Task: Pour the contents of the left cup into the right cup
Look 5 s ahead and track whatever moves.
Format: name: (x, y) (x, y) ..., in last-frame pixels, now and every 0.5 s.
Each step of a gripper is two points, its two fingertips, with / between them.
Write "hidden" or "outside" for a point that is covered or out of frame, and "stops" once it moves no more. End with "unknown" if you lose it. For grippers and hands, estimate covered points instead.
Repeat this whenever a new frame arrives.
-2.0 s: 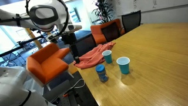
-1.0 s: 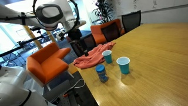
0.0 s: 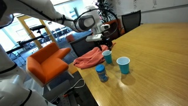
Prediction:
teal plastic cup: (108, 57) (108, 57) (108, 57) (108, 57) (108, 57) (109, 57) (109, 50) (109, 44) (116, 48) (122, 53) (129, 57)
gripper: (110, 50)/(102, 50) (113, 54)/(105, 54) (116, 54)/(108, 53) (115, 55)/(109, 54) (114, 57)/(111, 56) (113, 56)/(112, 56) (112, 48)/(112, 48) (112, 41)/(112, 41) (119, 42)/(118, 42) (126, 47)/(126, 47) (130, 51)/(129, 51)

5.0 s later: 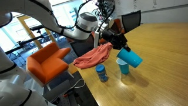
teal plastic cup: (129, 57) (129, 60) (130, 61) (131, 58) (132, 57) (132, 56) (133, 56) (133, 55) (133, 54) (133, 53) (134, 52)
gripper: (130, 51)/(129, 51) (129, 56)/(129, 56) (129, 55)/(128, 56) (129, 51)/(129, 52) (129, 51)/(129, 51) (129, 51)/(129, 52) (129, 49)/(129, 50) (129, 49)/(129, 49) (128, 48)/(128, 49) stops

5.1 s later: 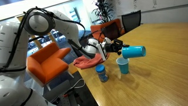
teal plastic cup: (134, 52) (132, 51) (130, 52) (129, 52) (130, 51) (131, 50) (128, 47) (122, 44) (115, 40) (110, 40) (106, 41)
gripper: (129, 46)/(129, 47) (127, 46)/(127, 47) (126, 47)/(126, 47) (125, 47)/(125, 48) (125, 46)/(125, 47) (125, 45)/(126, 46) (126, 40)/(126, 40) (122, 37)/(122, 38) (115, 35)/(115, 35) (111, 35)/(110, 35) (108, 39)/(108, 39)

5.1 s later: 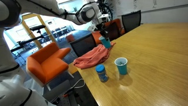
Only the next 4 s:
teal plastic cup: (105, 42) (106, 46) (107, 50) (109, 52) (111, 52) (112, 53) stops
gripper: (108, 40)/(107, 40) (109, 47)/(109, 46) (110, 51)/(110, 50) (112, 51)/(112, 51) (113, 52)/(113, 51) (114, 52)/(114, 52) (117, 51)/(113, 50) (116, 40)/(110, 38) (111, 32)/(104, 31)

